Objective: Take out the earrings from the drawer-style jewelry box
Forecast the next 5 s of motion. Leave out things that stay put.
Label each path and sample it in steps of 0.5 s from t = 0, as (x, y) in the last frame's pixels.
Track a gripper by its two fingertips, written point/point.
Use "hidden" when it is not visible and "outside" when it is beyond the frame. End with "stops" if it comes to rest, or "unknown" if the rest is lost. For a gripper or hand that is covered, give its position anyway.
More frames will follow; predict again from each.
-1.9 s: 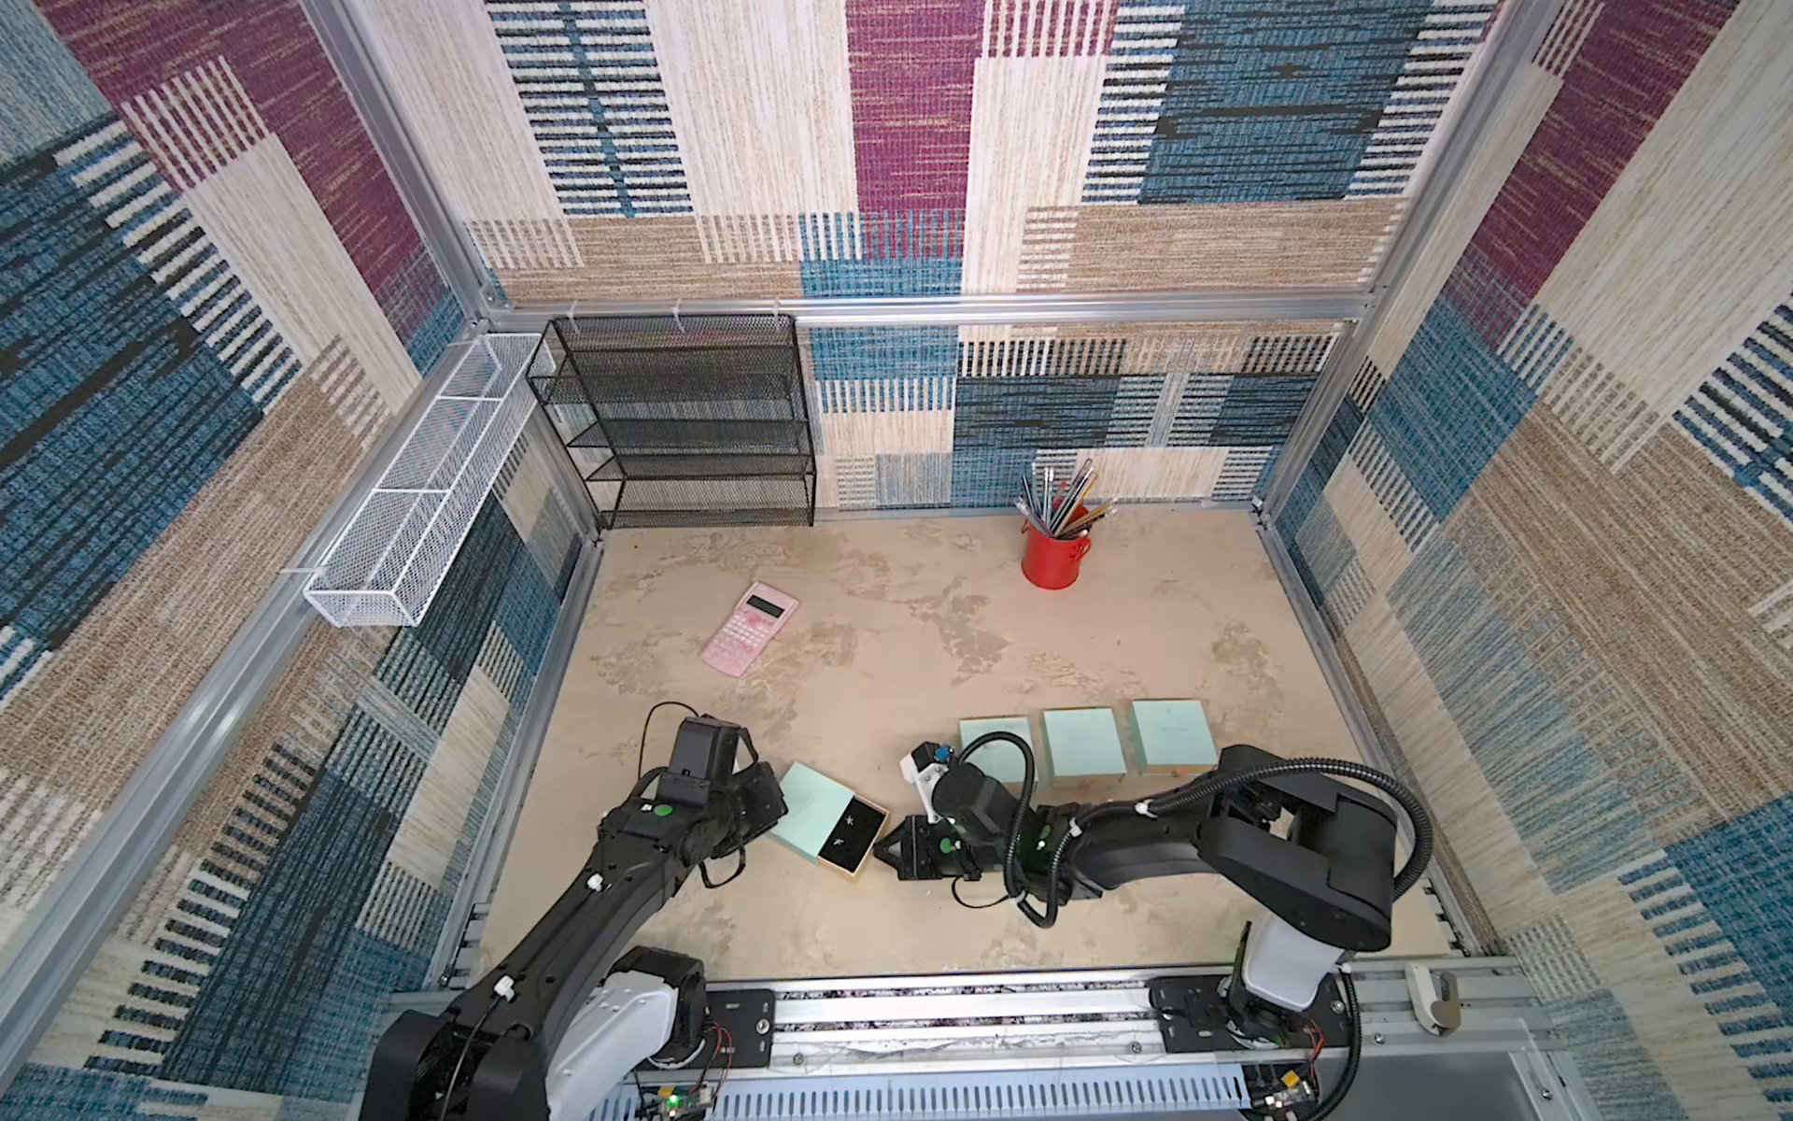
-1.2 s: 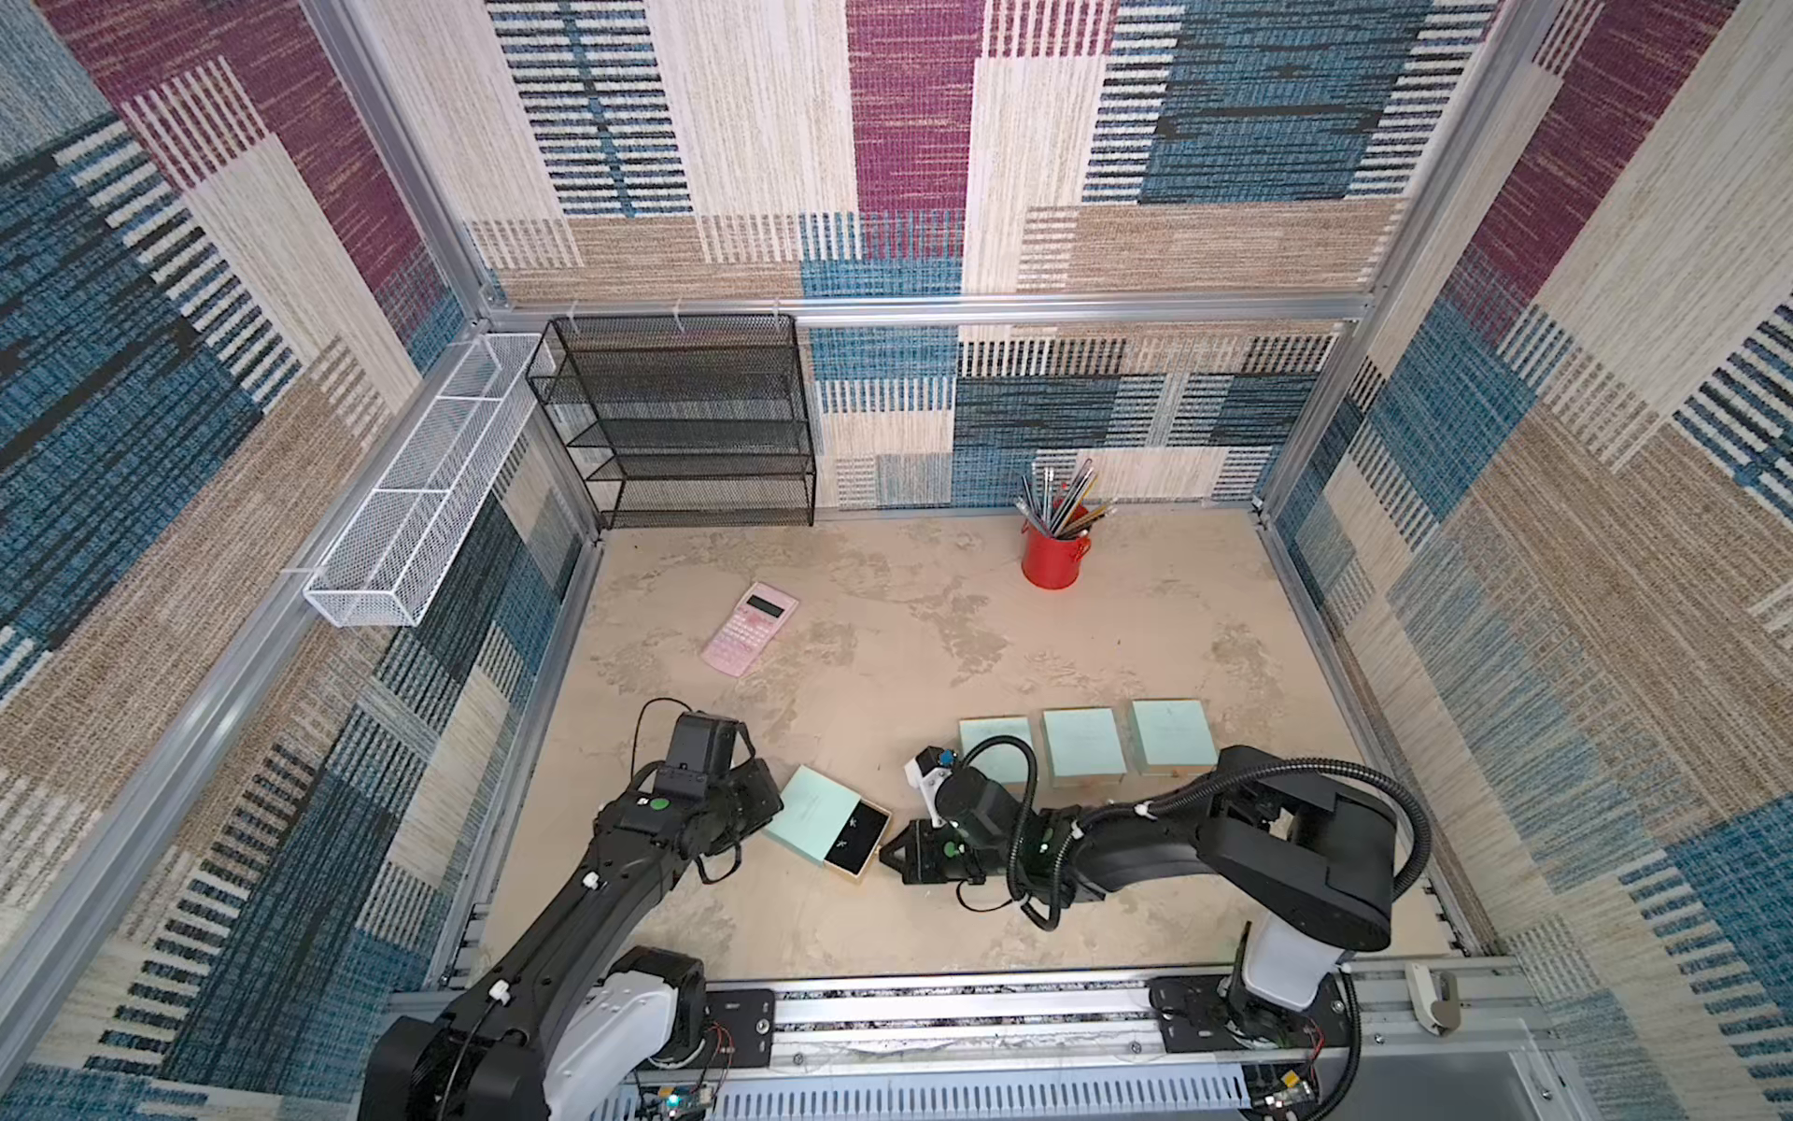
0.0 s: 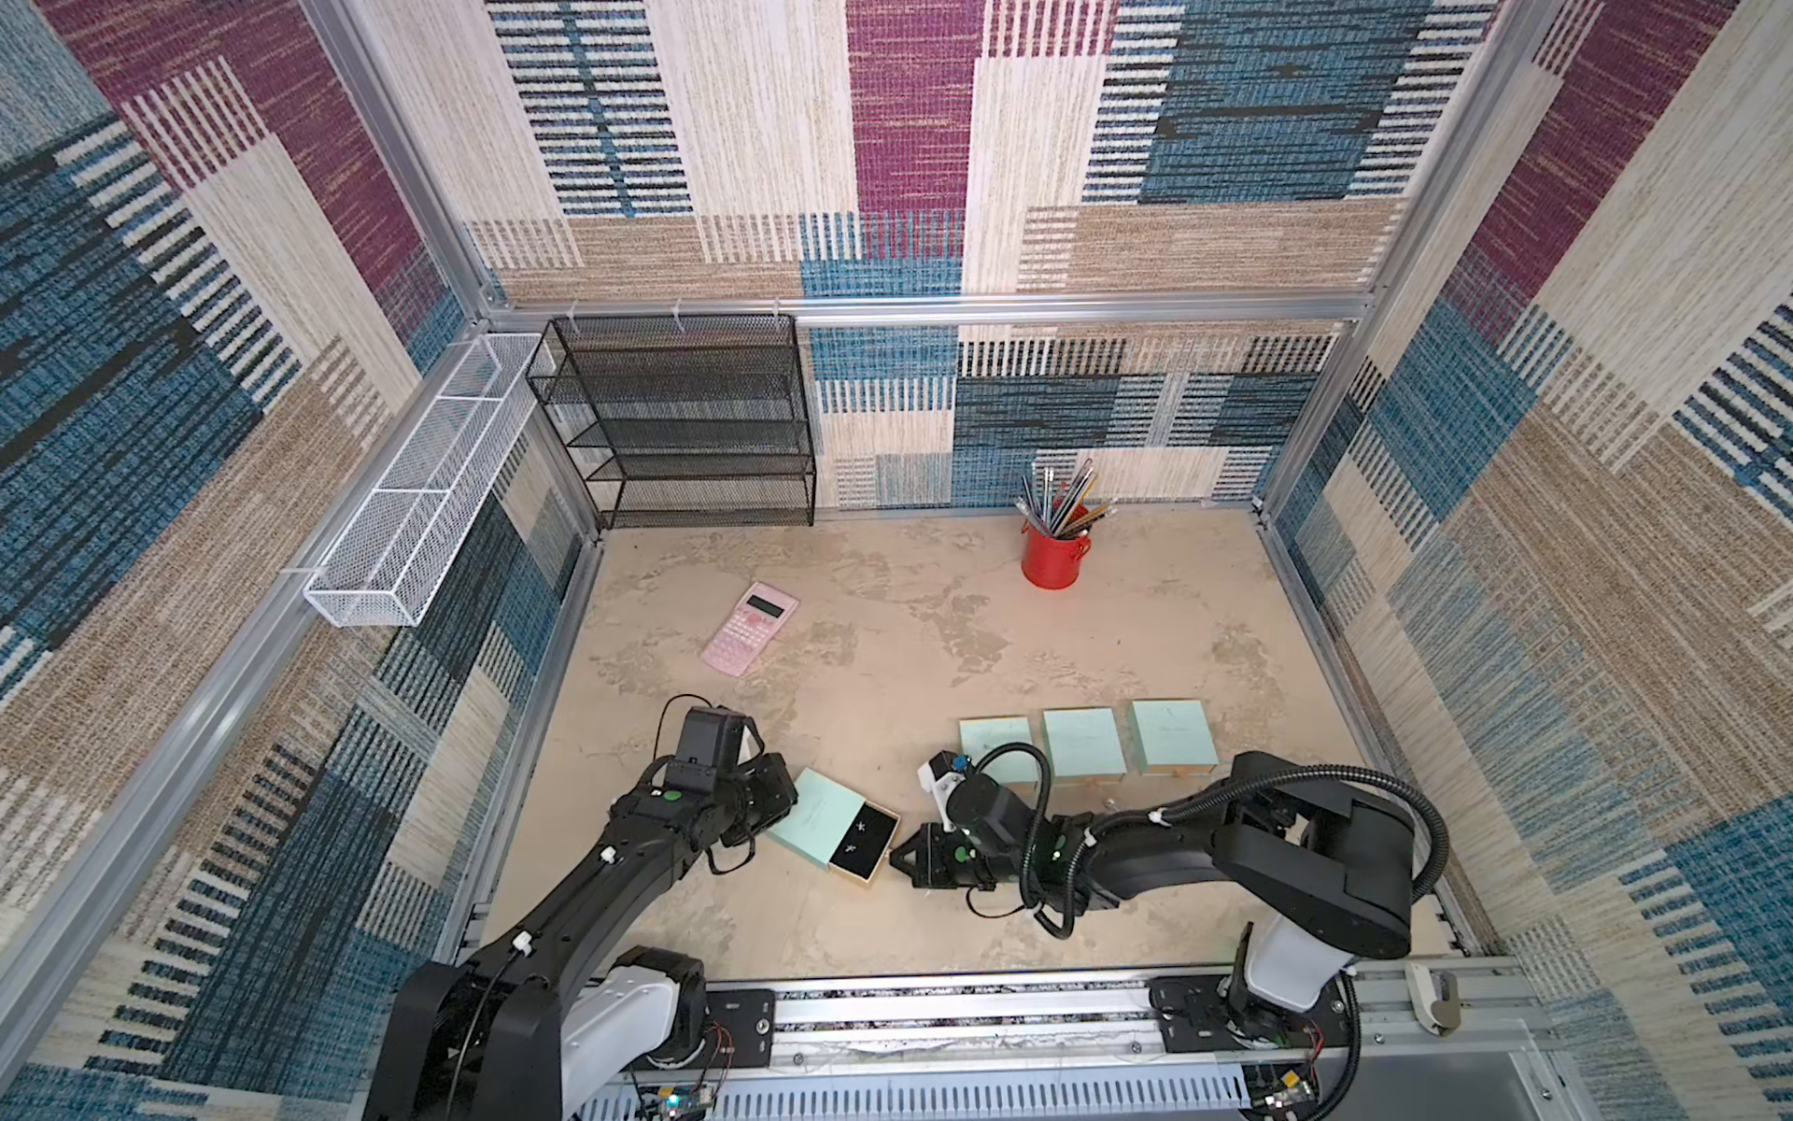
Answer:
robot's left gripper: (793, 795)/(794, 794) (790, 795)/(791, 794) (794, 758)/(796, 756) (775, 785)/(807, 770) (784, 819)/(835, 801) stops
robot's right gripper: (893, 859)/(894, 860) (895, 854)/(903, 855) (882, 802)/(898, 801) (861, 802)/(872, 799) (861, 820)/(872, 816) (861, 825)/(873, 820) (861, 827)/(871, 823) (861, 831)/(866, 829) stops

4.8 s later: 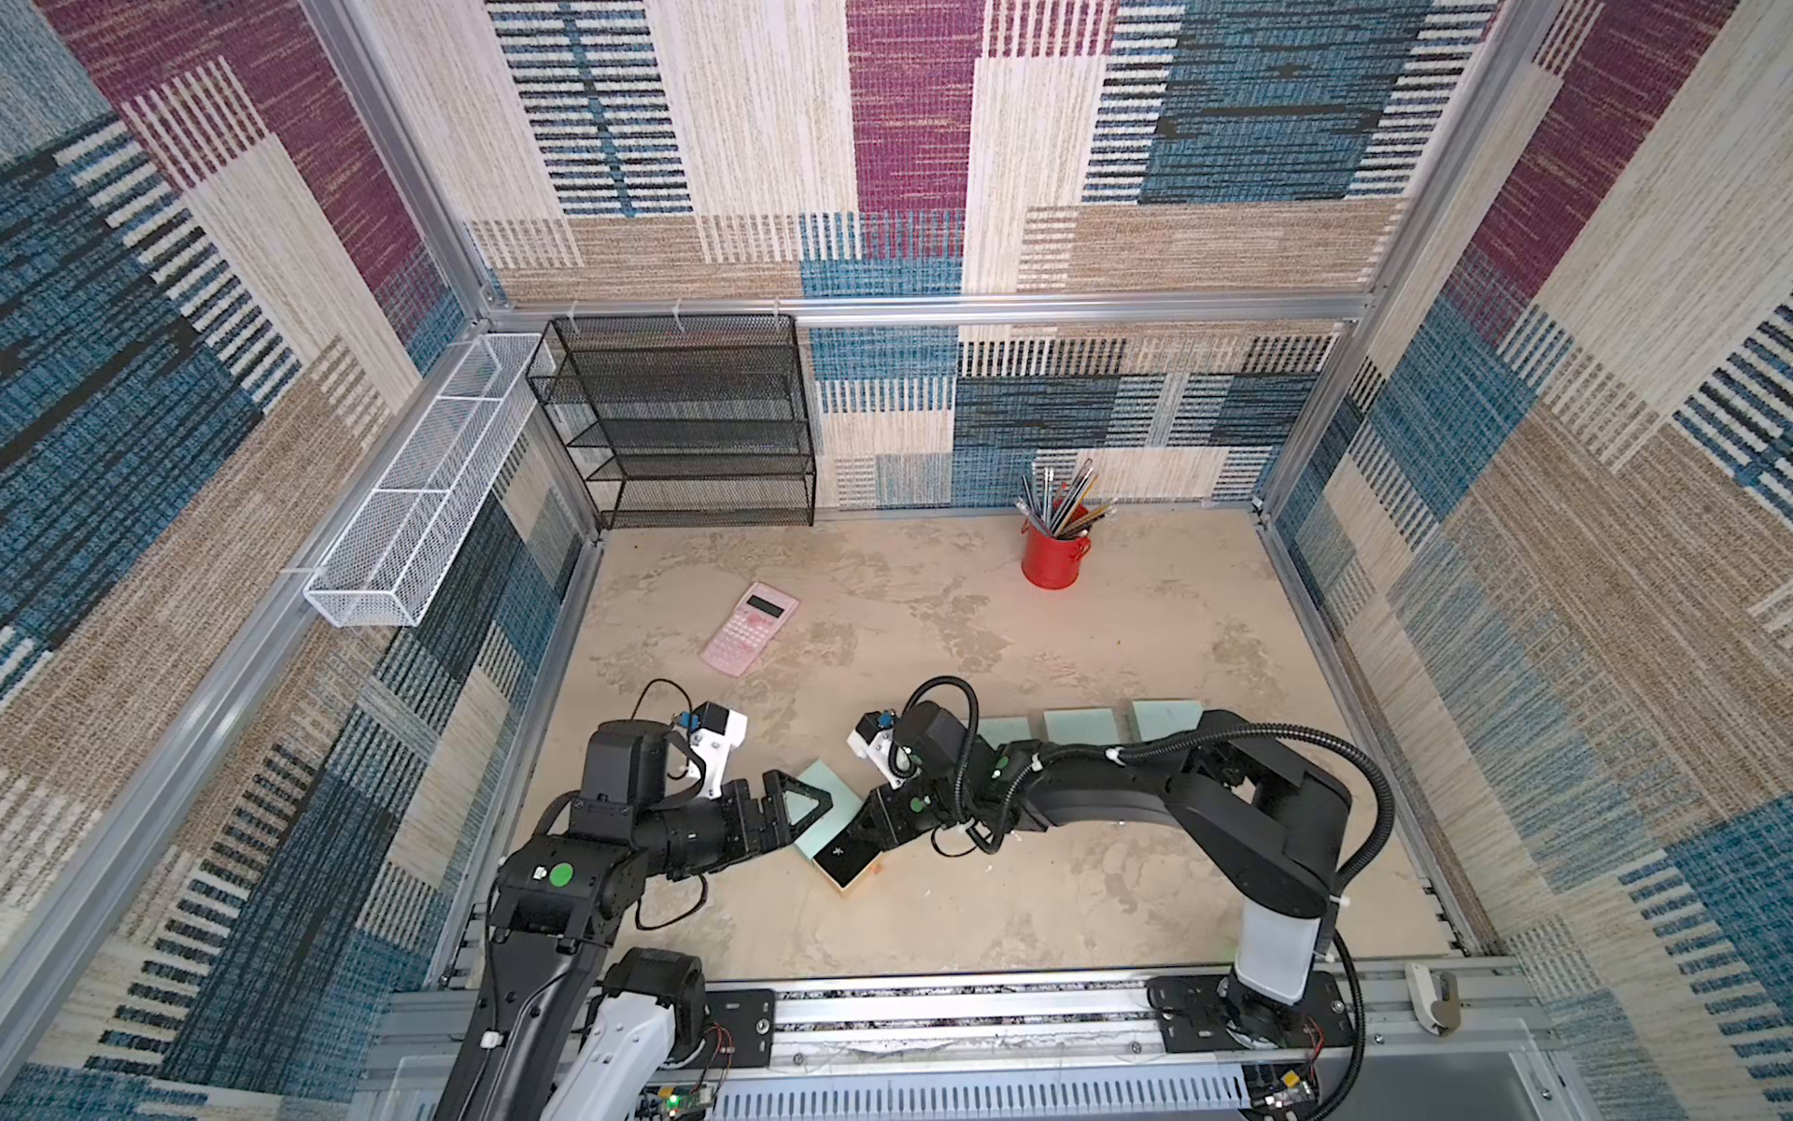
robot's right gripper: (851, 831)/(852, 831) (847, 821)/(848, 821) (888, 812)/(889, 812) (944, 830)/(945, 830) (943, 828)/(945, 828) (946, 826)/(948, 826) (945, 826)/(947, 826) (940, 813)/(947, 813) (864, 822)/(872, 819) (840, 846)/(850, 842) (836, 852)/(848, 847)

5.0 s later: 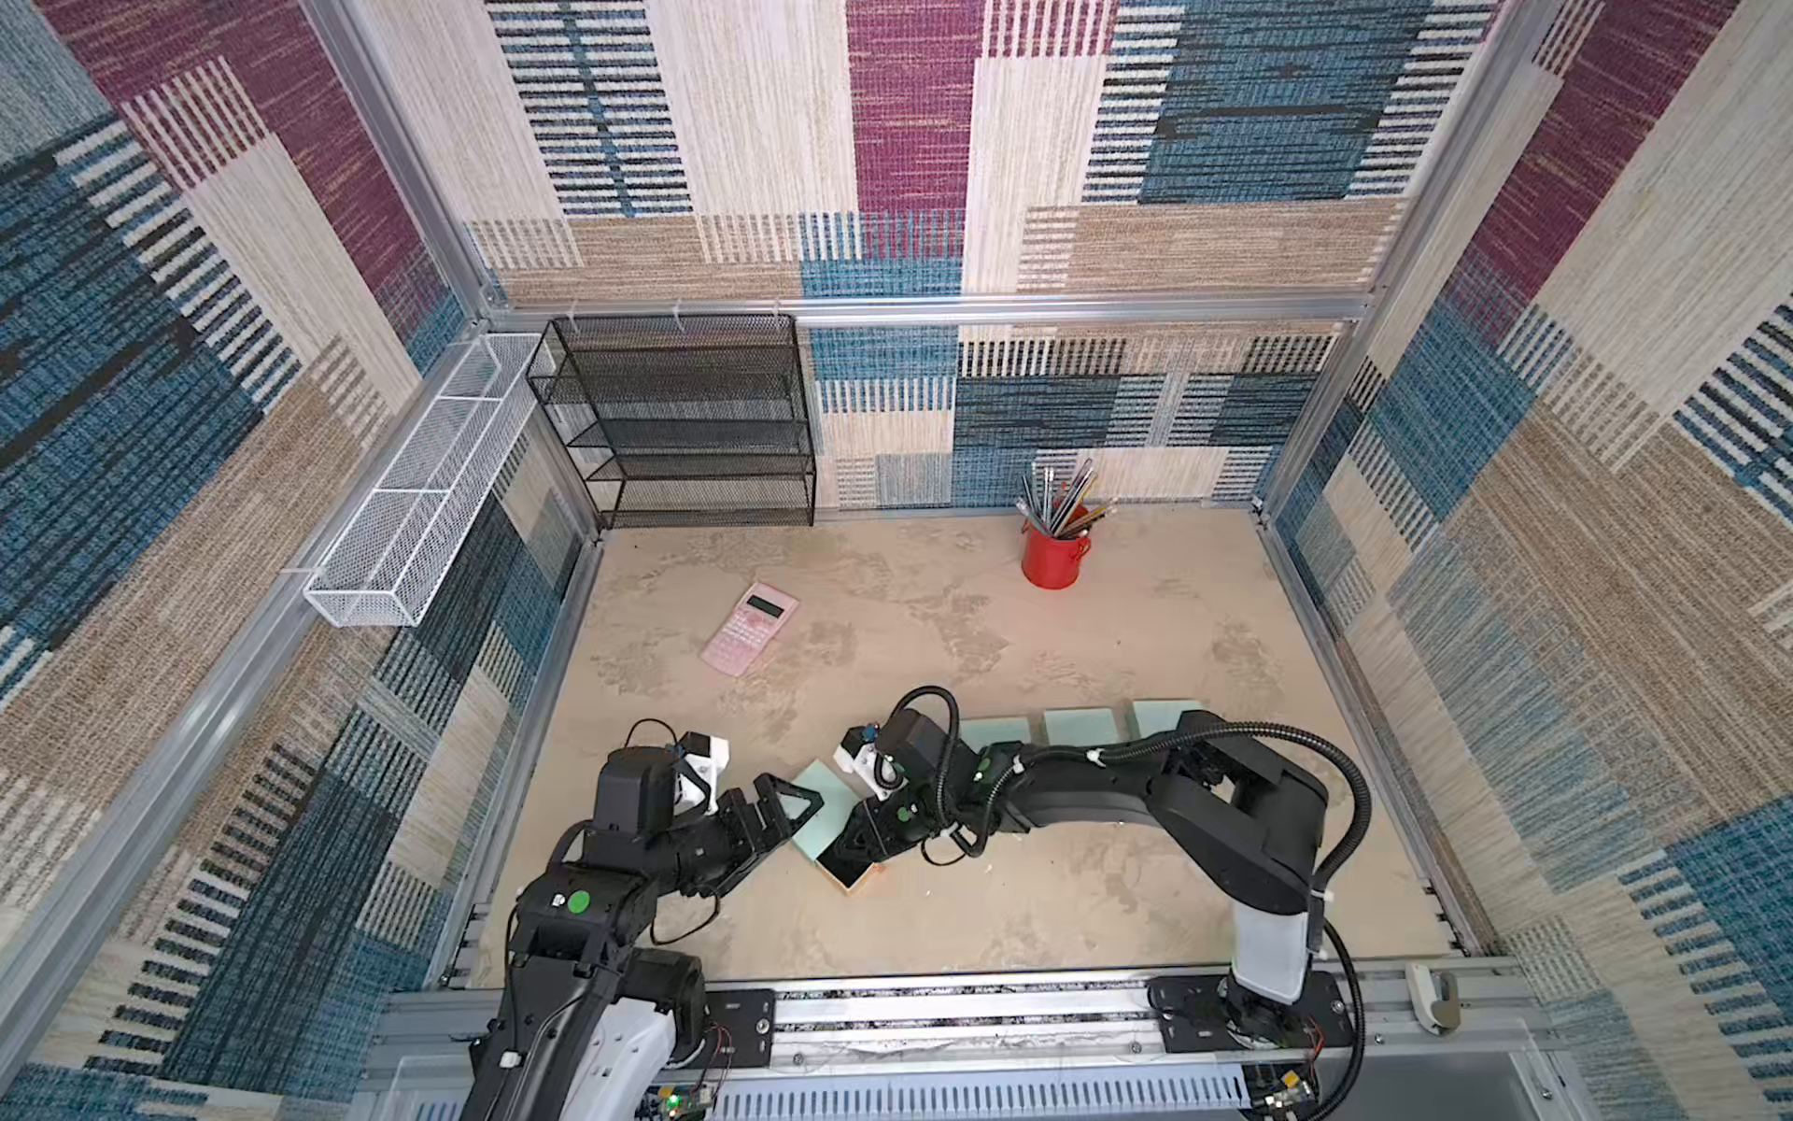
robot's left gripper: (774, 841)/(820, 800) (771, 841)/(819, 799) (771, 841)/(819, 799) (771, 840)/(819, 799) (772, 840)/(819, 798) (775, 827)/(823, 788) (783, 820)/(830, 784) (785, 817)/(832, 781) stops
robot's right gripper: (836, 852)/(848, 847) (830, 855)/(842, 850) (836, 856)/(841, 854) (839, 853)/(841, 852) (835, 844)/(836, 843) (882, 819)/(884, 819) (929, 835)/(930, 835) (927, 834)/(930, 834) (926, 834)/(930, 834) (923, 832)/(931, 832) (912, 807)/(920, 805)

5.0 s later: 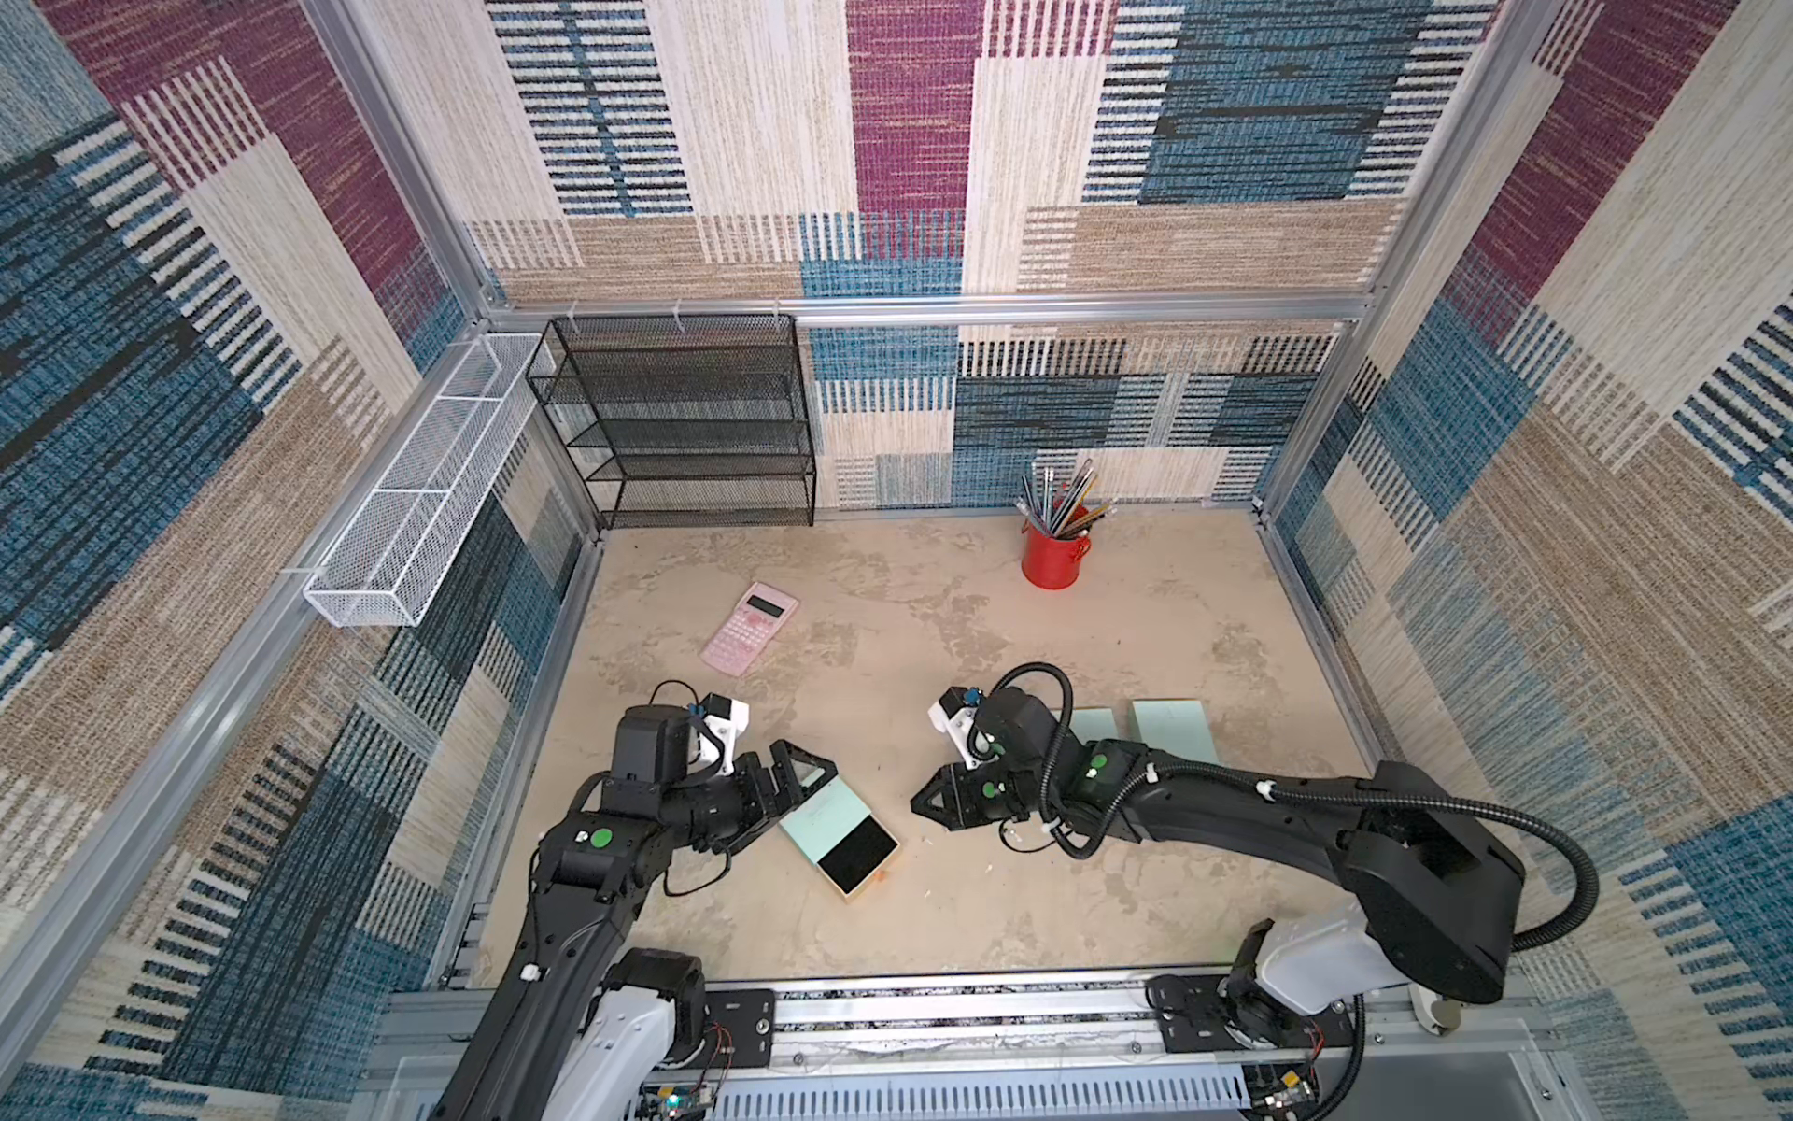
mint green drawer-style jewelry box: (838, 830) (836, 830) (833, 828) (819, 814) (813, 804) stops
robot's left gripper: (787, 805)/(834, 769) (784, 769)/(832, 726) (794, 764)/(840, 720) (806, 770)/(849, 725) (804, 767)/(847, 722) (725, 740)/(768, 688) (752, 760)/(790, 711) (762, 769)/(796, 716) (774, 771)/(806, 718) (743, 741)/(782, 690) (750, 841)/(782, 778)
robot's right gripper: (912, 807)/(920, 805) (909, 883)/(916, 881) (875, 879)/(882, 877) (849, 846)/(856, 845) (847, 838)/(854, 837) (839, 801)/(848, 800) (866, 819)/(868, 819) (866, 829)/(867, 829) (843, 816)/(844, 816) (843, 789)/(855, 788) (817, 748)/(845, 741)

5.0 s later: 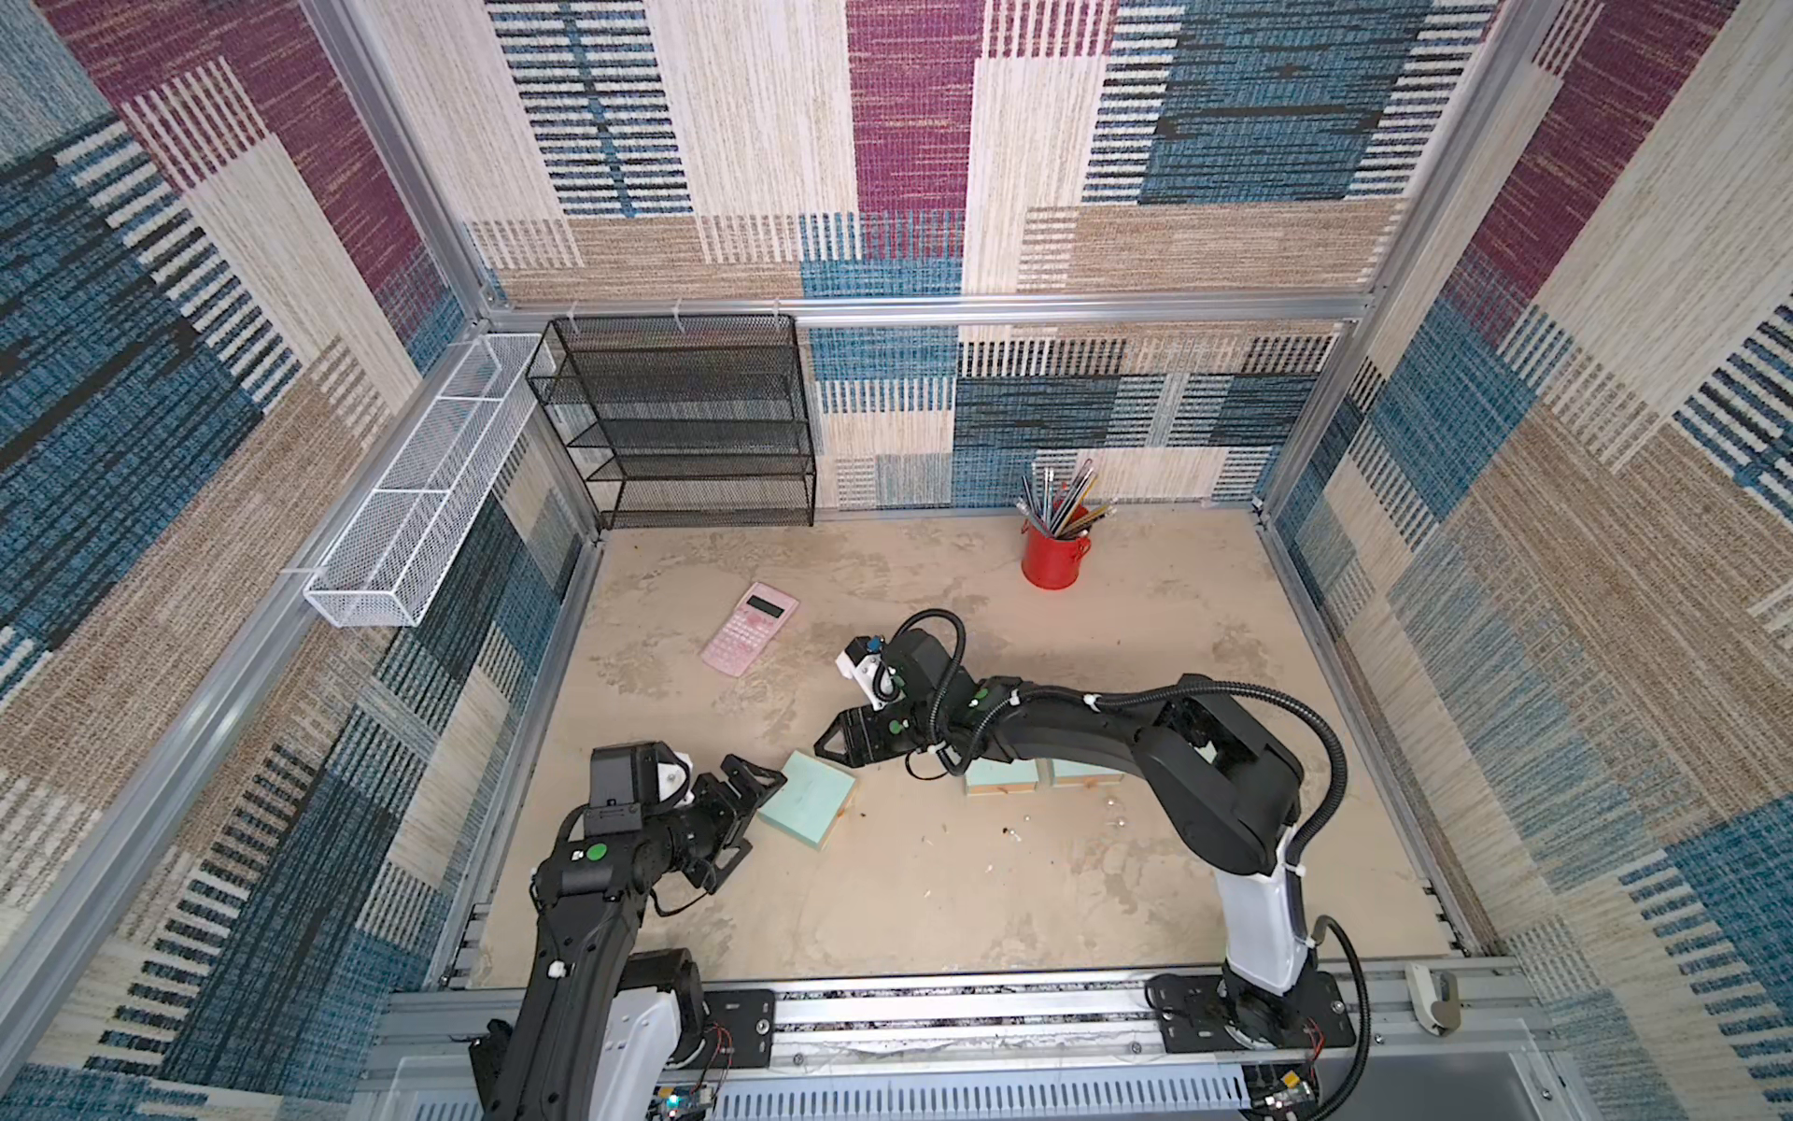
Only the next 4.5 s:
mint green drawer-style jewelry box: (807, 799) (813, 794) (819, 790) (821, 789) (829, 784) (858, 767) (889, 753) (904, 750) stops
robot's left gripper: (750, 841)/(782, 778) (769, 826)/(796, 762) (783, 796)/(810, 736) (769, 807)/(795, 767) (795, 810)/(819, 779) (830, 790)/(856, 763) (858, 771)/(883, 747) (876, 768)/(902, 745) stops
robot's right gripper: (817, 748)/(845, 741) (823, 778)/(847, 773) (834, 794)/(859, 790) (843, 781)/(862, 780) (844, 778)/(862, 777) (874, 762)/(895, 763) (901, 758)/(924, 761) (916, 754)/(940, 757) stops

